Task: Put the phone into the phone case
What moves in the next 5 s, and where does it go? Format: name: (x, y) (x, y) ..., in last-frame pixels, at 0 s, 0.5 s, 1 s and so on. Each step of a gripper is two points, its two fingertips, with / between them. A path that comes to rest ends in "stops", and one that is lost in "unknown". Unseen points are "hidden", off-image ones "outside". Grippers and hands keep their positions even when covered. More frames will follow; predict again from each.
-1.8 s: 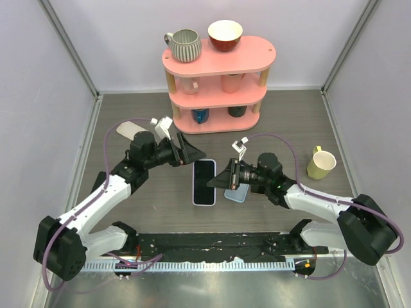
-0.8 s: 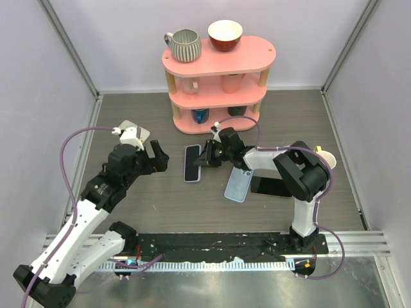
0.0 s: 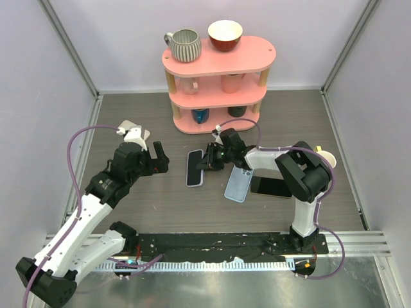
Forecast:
beige phone case: (133, 132) (133, 132) (133, 132) (133, 132) (133, 132) (133, 132) (133, 132) (133, 132) (134, 132) (142, 136) (160, 148)
robot's left gripper: (145, 161)/(167, 159) (144, 162)/(168, 159) (143, 163)/(167, 160) (143, 163)/(167, 160) (136, 162)/(159, 157) (118, 150)/(131, 134) (124, 136)/(132, 123) (124, 144)/(131, 132) (125, 140)/(131, 131) (131, 141)/(135, 137) (151, 149)/(151, 149)
robot's right gripper: (198, 169)/(200, 169) (204, 169)/(210, 170) (207, 160)/(214, 161) (206, 157)/(207, 157) (205, 158)/(213, 158) (219, 161)/(234, 160) (222, 166)/(237, 164) (222, 167)/(237, 165) (222, 167)/(237, 165) (224, 164)/(238, 162) (223, 160)/(237, 158)

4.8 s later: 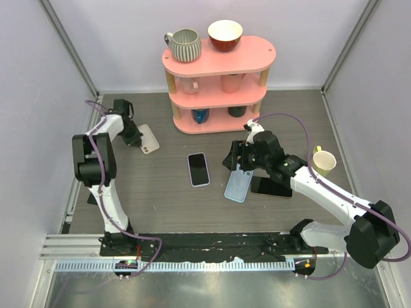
beige phone case: (147, 139) (183, 169) (192, 193) (192, 196) (188, 193) (172, 180) (167, 184) (166, 188) stops
robot's left gripper: (141, 145)/(141, 145) (179, 174)/(179, 174) (185, 188)/(185, 188) (185, 188)/(185, 189) (180, 168)/(189, 188) (138, 137)/(161, 138) (109, 161)/(130, 149) (101, 166)/(121, 152) (87, 185)/(101, 168) (78, 197)/(89, 182) (79, 201)/(85, 192)
robot's right gripper: (224, 163)/(238, 161) (223, 155)/(237, 151) (207, 183)/(215, 176) (201, 184)/(205, 180) (199, 182)/(201, 181) (186, 176)/(188, 176) (178, 181)/(180, 182) (180, 187)/(188, 190) (192, 185)/(201, 187) (207, 182)/(215, 183) (215, 181)/(223, 182)

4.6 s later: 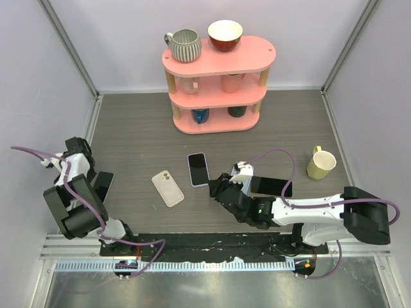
black phone: (100, 189) (101, 189) (110, 188) (120, 189) (126, 189) (126, 189) (126, 190) (126, 190) (131, 185) (136, 181) (150, 181)
robot's left gripper: (76, 198)/(85, 186) (80, 202)/(87, 194) (89, 201)/(97, 190) (102, 195)/(116, 179) (112, 172)/(133, 166) (124, 174)/(144, 178) (123, 178)/(142, 184) (127, 180)/(142, 184) (127, 178)/(143, 179) (130, 174)/(146, 170) (142, 177)/(155, 168)
robot's right gripper: (210, 181)/(217, 182) (216, 181)/(224, 181) (219, 180)/(227, 181) (218, 181)/(226, 182) (220, 181)/(227, 182) (226, 179)/(233, 180) (239, 179)/(246, 180) (242, 178)/(249, 180) (240, 180)/(247, 181) (229, 183)/(237, 184) (225, 186)/(233, 186)

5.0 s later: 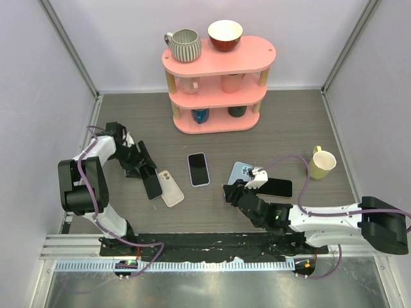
beige phone case: (169, 189) (172, 187) (175, 184) (175, 183) (176, 183) (177, 183) (177, 183) (177, 183) (177, 183) (176, 184) (174, 188)
black phone: (151, 182) (160, 184) (165, 181) (167, 182) (171, 181) (175, 181) (175, 180) (175, 180) (175, 180) (175, 182) (174, 185)
robot's left gripper: (142, 176)/(155, 167) (151, 181)/(161, 169) (155, 180)/(164, 167) (158, 183)/(164, 168) (162, 183)/(169, 168) (163, 182)/(171, 166) (151, 172)/(163, 153) (122, 165)/(134, 147) (121, 178)/(136, 161) (132, 181)/(145, 165) (139, 181)/(148, 168)
robot's right gripper: (225, 186)/(233, 186) (223, 185)/(231, 186) (218, 187)/(226, 187) (212, 189)/(221, 188) (211, 189)/(219, 188) (211, 189)/(219, 188) (211, 189)/(220, 188) (192, 173)/(201, 169) (174, 181)/(181, 175) (173, 180)/(183, 170) (175, 185)/(182, 181)

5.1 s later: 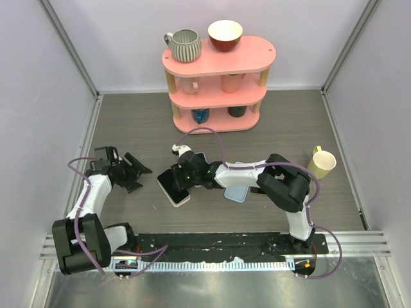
beige phone case: (174, 189) (168, 196) (167, 197) (167, 198) (170, 195) (173, 193) (175, 192) stops
black phone: (173, 186) (168, 194) (167, 195) (167, 196) (170, 194) (173, 191) (175, 191) stops
robot's left gripper: (142, 184)/(151, 171) (149, 187)/(158, 175) (153, 194)/(162, 182) (156, 197)/(164, 187) (161, 194)/(164, 189) (164, 191)/(167, 187) (165, 188)/(167, 185) (165, 193)/(168, 188) (164, 198)/(167, 193) (167, 196)/(168, 194) (168, 196)/(169, 193)
robot's right gripper: (174, 187)/(182, 183) (172, 198)/(180, 195) (176, 200)/(178, 200) (174, 205)/(182, 203) (171, 203)/(182, 200) (174, 195)/(184, 195) (174, 195)/(182, 196) (178, 192)/(186, 194) (177, 187)/(186, 188) stops

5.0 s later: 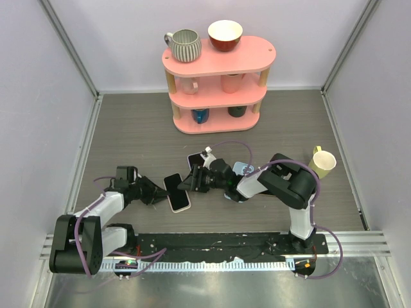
beige phone case: (177, 193) (177, 193) (177, 192) (177, 191) (178, 192) (180, 194) (183, 187) stops
black phone: (177, 193) (176, 192) (176, 192) (177, 191) (178, 192) (179, 193) (183, 186) stops
robot's left gripper: (168, 196)/(169, 193) (168, 196)/(169, 193) (168, 196)/(169, 194) (168, 195)/(169, 193) (172, 195)/(172, 193) (169, 192)/(172, 186) (164, 170)/(173, 160) (176, 165)/(177, 160) (177, 167)/(176, 164) (177, 170)/(177, 166) (177, 169)/(177, 168)
robot's right gripper: (177, 187)/(185, 188) (178, 185)/(184, 188) (178, 183)/(184, 187) (179, 183)/(183, 187) (176, 193)/(180, 196) (179, 197)/(180, 197) (180, 190)/(181, 189) (181, 190)/(182, 189) (180, 193)/(180, 193) (182, 190)/(182, 189) (182, 190)/(182, 190)

